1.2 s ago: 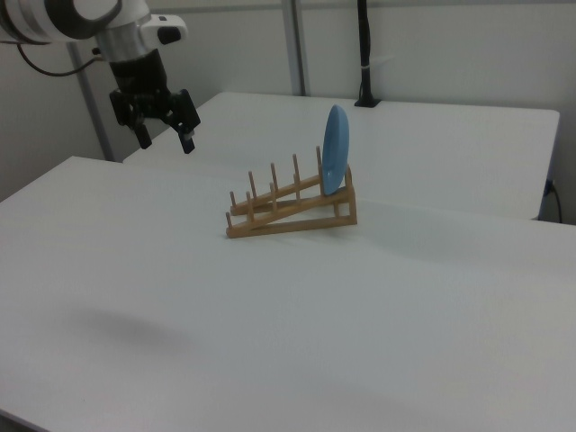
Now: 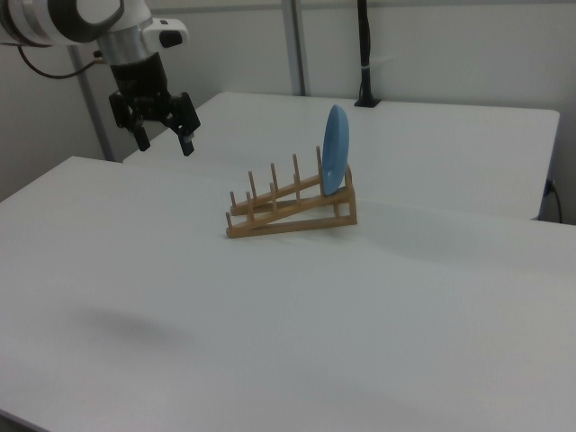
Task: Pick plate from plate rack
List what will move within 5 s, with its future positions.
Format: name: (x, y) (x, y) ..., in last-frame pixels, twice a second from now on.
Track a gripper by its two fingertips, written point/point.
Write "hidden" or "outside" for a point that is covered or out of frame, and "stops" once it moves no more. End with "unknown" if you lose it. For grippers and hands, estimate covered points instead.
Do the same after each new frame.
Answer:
blue plate: (336, 149) (336, 149) (336, 149) (336, 149) (336, 149) (336, 149) (326, 145) (310, 130) (295, 111) (241, 143) (171, 229)
wooden plate rack: (293, 202) (293, 202) (293, 202) (293, 202) (293, 202) (293, 202) (284, 205) stops
gripper: (188, 154)/(148, 150) (210, 148)/(165, 149) (281, 120)/(241, 121) (320, 121)/(284, 117) (348, 146)/(315, 139) (352, 153)/(323, 145) (343, 154)/(339, 153) (343, 143)/(341, 142) (335, 97)/(332, 96) (265, 139)/(262, 138) (216, 237)/(212, 236)

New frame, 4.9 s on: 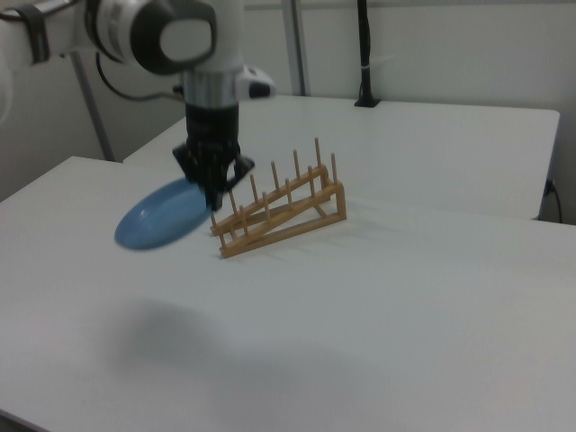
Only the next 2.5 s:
blue plate: (167, 214) (179, 265) (188, 302) (189, 309) (191, 315) (192, 320)
gripper: (217, 208)/(214, 208) (227, 281)/(224, 281) (240, 311)/(237, 310) (246, 323)/(232, 318) (249, 219)/(208, 200) (186, 159)/(153, 142)

